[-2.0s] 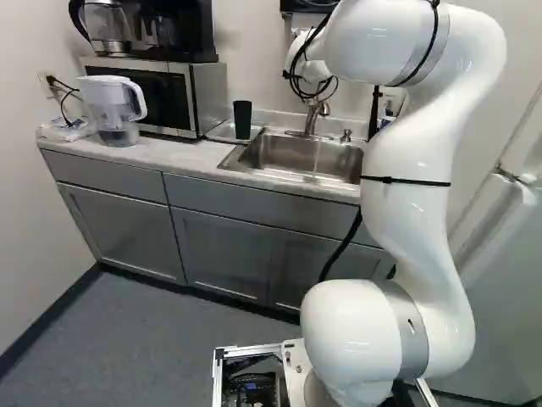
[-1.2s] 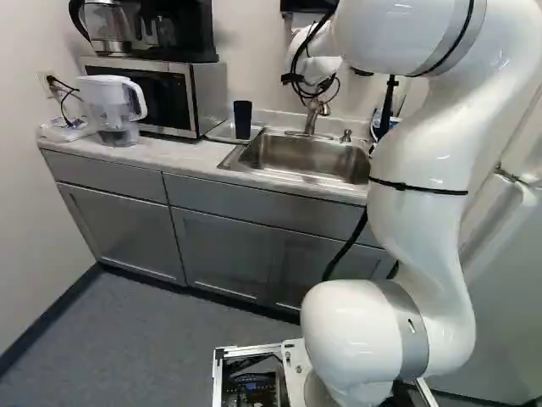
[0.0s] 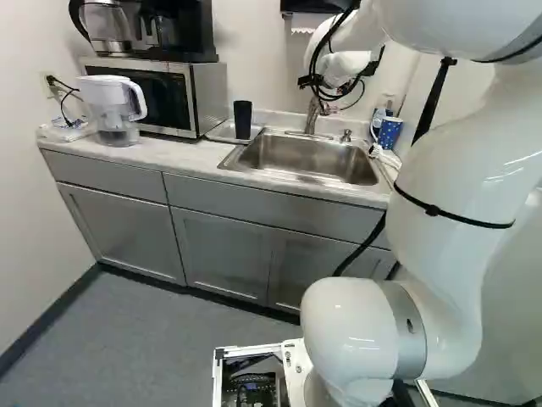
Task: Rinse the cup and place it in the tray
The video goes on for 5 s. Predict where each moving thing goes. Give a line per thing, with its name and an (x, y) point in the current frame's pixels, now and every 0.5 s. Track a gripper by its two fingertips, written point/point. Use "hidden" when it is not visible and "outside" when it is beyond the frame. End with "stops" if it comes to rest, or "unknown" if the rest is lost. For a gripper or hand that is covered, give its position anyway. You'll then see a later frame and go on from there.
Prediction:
black gripper with orange fingertips: (305, 87)/(343, 92) (308, 96)/(347, 102) (308, 108)/(348, 114) (307, 123)/(346, 129) (305, 138)/(345, 144) stops

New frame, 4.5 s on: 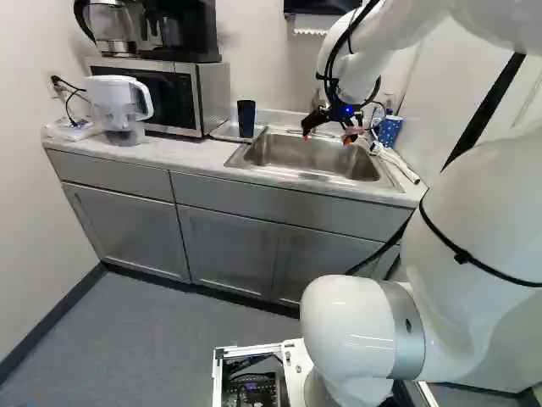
black gripper with orange fingertips: (305, 140)/(345, 144) (305, 140)/(345, 144) (305, 140)/(345, 144) (305, 140)/(345, 145) (305, 140)/(344, 145) (305, 140)/(344, 146) (305, 140)/(344, 146) (304, 141)/(343, 147) (304, 142)/(343, 148) (302, 148)/(340, 152) (298, 154)/(338, 158)

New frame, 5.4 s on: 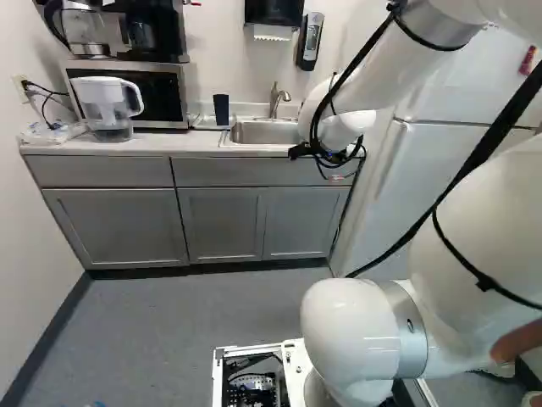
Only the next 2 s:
black gripper with orange fingertips: (296, 159)/(336, 163) (290, 170)/(333, 174) (284, 178)/(331, 184) (280, 184)/(328, 190) (278, 186)/(327, 192)

